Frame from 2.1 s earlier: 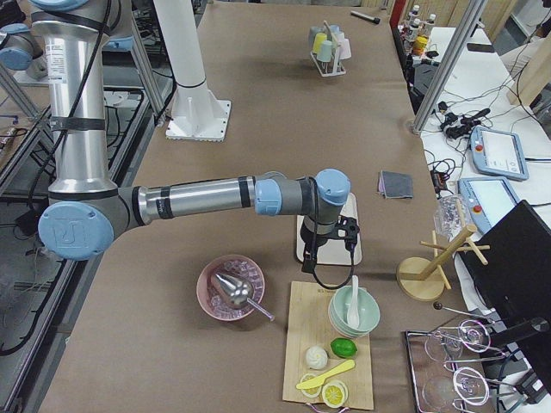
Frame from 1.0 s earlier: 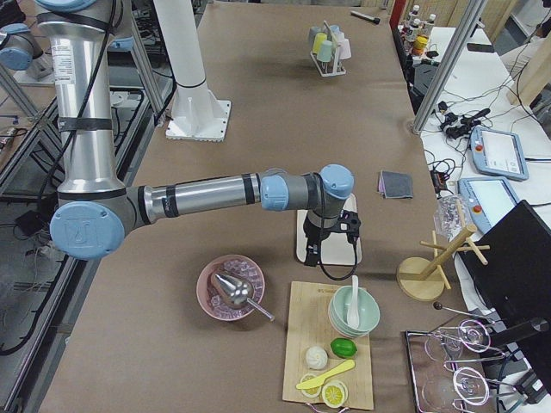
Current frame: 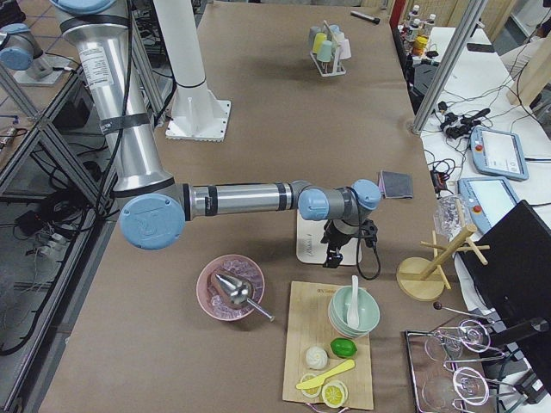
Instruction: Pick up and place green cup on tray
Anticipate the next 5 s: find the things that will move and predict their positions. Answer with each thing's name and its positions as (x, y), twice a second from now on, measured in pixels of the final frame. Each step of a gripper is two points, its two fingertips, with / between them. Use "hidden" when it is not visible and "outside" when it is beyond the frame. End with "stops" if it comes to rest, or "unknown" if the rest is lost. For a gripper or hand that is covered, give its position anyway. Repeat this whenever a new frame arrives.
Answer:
cream rectangular tray: (329, 227) (329, 227) (329, 227) (329, 227) (329, 228) (330, 228) (330, 229) (334, 224) (340, 208) (345, 185) (351, 161)
robot's left gripper: outside outside outside/(321, 8) (335, 10)/(319, 20) (332, 29)/(317, 33) (327, 43)/(315, 42) (321, 55)/(310, 52) (322, 60)/(311, 54) (324, 60)/(315, 52) stops
robot's right gripper: (323, 244)/(325, 266) (327, 252)/(328, 273) (327, 255)/(327, 273) (324, 258)/(324, 275) (322, 263)/(322, 273) (320, 267)/(320, 271) (322, 267)/(322, 269) (326, 262)/(326, 264) (331, 245)/(331, 247) (336, 226)/(336, 228) (344, 192)/(344, 193)

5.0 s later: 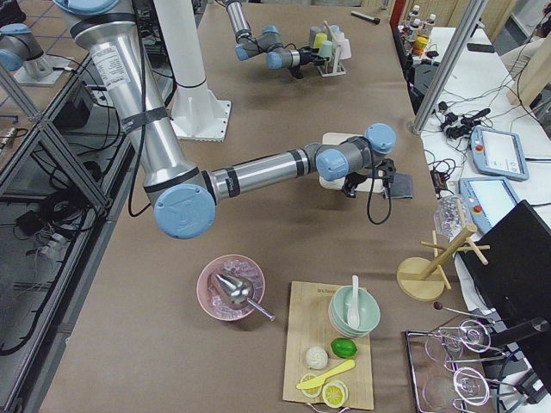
cream rectangular tray: (351, 162) (341, 133) (327, 113) (316, 107) (310, 110) (305, 114) stops
pale green cup: (325, 50) (325, 49) (326, 49) (326, 46) (327, 42) (327, 38) (329, 27) (332, 16) (330, 49) (317, 73) (311, 86)
robot's left gripper: (327, 60)/(318, 52) (329, 59)/(320, 50) (331, 57)/(322, 49) (331, 56)/(322, 49) (332, 53)/(325, 48) (332, 44)/(325, 39) (334, 25)/(327, 21) (339, 19)/(333, 20) (338, 47)/(330, 58) (324, 78)/(312, 86) (314, 95)/(302, 98)
robot's right gripper: (344, 193)/(344, 194) (334, 155)/(334, 156) (318, 133)/(318, 134) (307, 129)/(307, 130) (299, 132)/(299, 133) (307, 127)/(306, 137) (320, 136)/(322, 154) (311, 157)/(318, 177) (304, 190)/(310, 213) (305, 225)/(311, 251) (309, 249)/(311, 277)

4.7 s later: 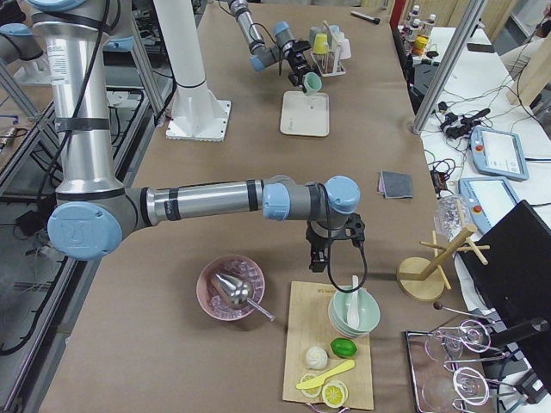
pale green cup: (312, 83) (311, 89) (310, 95) (309, 101) (308, 103) (306, 105) stops
robot's left gripper: (319, 87)/(307, 92) (310, 101)/(298, 103) (310, 107)/(299, 109) (313, 107)/(302, 111) (314, 108)/(303, 111) (315, 106)/(301, 111) (316, 104)/(300, 108) (319, 94)/(303, 98) (345, 71)/(331, 80) (382, 23)/(376, 39) outside/(368, 4)
robot's right gripper: (308, 237)/(312, 264) (309, 255)/(309, 284) (308, 261)/(308, 290) (306, 265)/(305, 294) stops

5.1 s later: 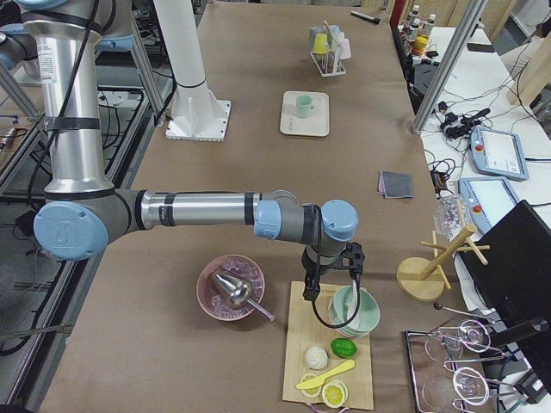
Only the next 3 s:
robot's left gripper: outside/(360, 1) outside/(329, 2) outside/(307, 6) outside/(303, 6) outside stops

